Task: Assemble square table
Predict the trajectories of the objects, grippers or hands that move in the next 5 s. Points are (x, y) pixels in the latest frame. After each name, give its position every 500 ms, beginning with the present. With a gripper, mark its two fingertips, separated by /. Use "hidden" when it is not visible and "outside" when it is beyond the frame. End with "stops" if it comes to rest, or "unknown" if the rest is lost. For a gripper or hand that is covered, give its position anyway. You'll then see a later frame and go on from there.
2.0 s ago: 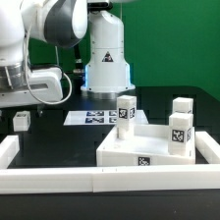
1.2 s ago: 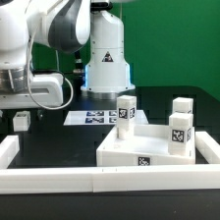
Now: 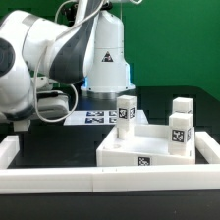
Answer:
white table leg: (22, 121) (22, 121) (26, 121) (28, 120) (34, 113) (36, 108) (47, 108) (49, 95) (52, 92) (66, 91) (73, 89)
gripper: (13, 123)/(40, 120) (10, 118)/(37, 114) (19, 120)/(31, 119) (19, 120)/(31, 119) (28, 109)/(40, 107) (29, 107)/(42, 105) (39, 107)/(53, 106) (44, 88)/(58, 87) (37, 91)/(51, 91) (64, 86)/(78, 85) (65, 86)/(80, 85)

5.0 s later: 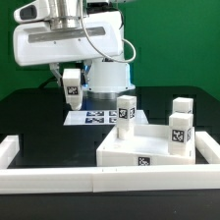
white table leg: (73, 89) (88, 89) (87, 89) (91, 91) (98, 93) (101, 97) (108, 103) (107, 109) (101, 115) (95, 116) (103, 117)
gripper: (65, 86)/(80, 85) (78, 87)/(94, 85) (81, 86)/(97, 84) (87, 85)/(104, 83) (88, 89)/(105, 89) (89, 94)/(106, 92) (98, 101)/(115, 99) (97, 101)/(115, 99) (91, 112)/(109, 110) (80, 111)/(98, 111) (94, 113)/(112, 113)

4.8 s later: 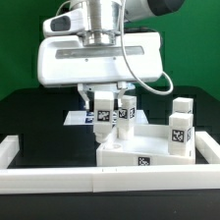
white table leg: (103, 116) (103, 118) (103, 120) (106, 120) (108, 121) (112, 125) (109, 128) (107, 129) stops
white square tabletop with attached legs: (147, 145) (147, 145) (147, 145) (147, 145) (147, 145) (147, 145) (141, 145) (138, 145) stops
gripper: (92, 112)/(109, 111) (93, 114)/(111, 114) (94, 116)/(111, 115) (96, 117)/(114, 117) (98, 117)/(116, 116) (105, 119)/(122, 118) (100, 124)/(117, 125) (96, 125)/(118, 126) (87, 125)/(126, 126) (88, 115)/(128, 115) (86, 107)/(126, 105)

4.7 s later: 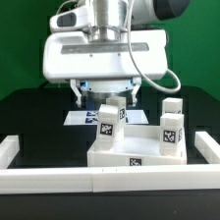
white table leg: (107, 129) (107, 129) (107, 129) (107, 129) (107, 129) (107, 129) (105, 129) (103, 129) (102, 129) (106, 129) (115, 129)
white square tabletop with attached legs: (138, 145) (138, 145) (138, 145) (138, 145) (138, 145) (138, 145) (138, 145) (138, 145) (138, 145) (141, 145) (147, 144)
gripper: (85, 106)/(125, 105) (91, 117)/(130, 113) (89, 113)/(128, 105) (90, 115)/(129, 107) (81, 118)/(121, 115) (81, 119)/(121, 115) (86, 122)/(125, 119) (93, 121)/(111, 120) (92, 121)/(110, 120) (96, 120)/(112, 121) (106, 120)/(119, 123)

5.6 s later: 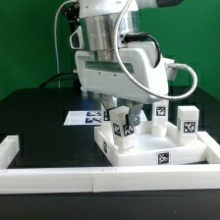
white table leg: (123, 130) (124, 129) (124, 129) (124, 129) (124, 129) (125, 129) (126, 129) (131, 130) (138, 131) (141, 130) (141, 130)
white square tabletop with attached legs: (149, 143) (149, 143) (149, 143) (149, 143) (149, 143) (149, 143) (148, 143) (143, 143) (136, 142) stops
gripper: (116, 120)/(126, 124) (114, 120)/(146, 123) (107, 123)/(146, 121) (106, 125)/(145, 119) (109, 125)/(140, 119) (116, 124)/(133, 121) (116, 124)/(134, 122) (118, 123)/(135, 124) (129, 123)/(141, 125) (126, 121)/(151, 126) (123, 124)/(161, 123)

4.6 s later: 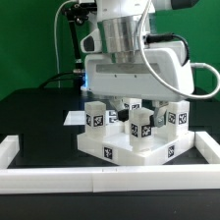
white table leg: (141, 130) (141, 130) (141, 130) (140, 130) (139, 130) (140, 131) (142, 131) (149, 131) (156, 131) stops
gripper: (125, 122)/(154, 126) (124, 124)/(162, 123) (123, 124)/(162, 119) (121, 126)/(157, 119) (131, 124)/(147, 121) (130, 124)/(148, 121) (132, 123)/(149, 123) (142, 122)/(156, 125) (141, 121)/(163, 126) (139, 123)/(176, 124) (141, 124)/(181, 122)

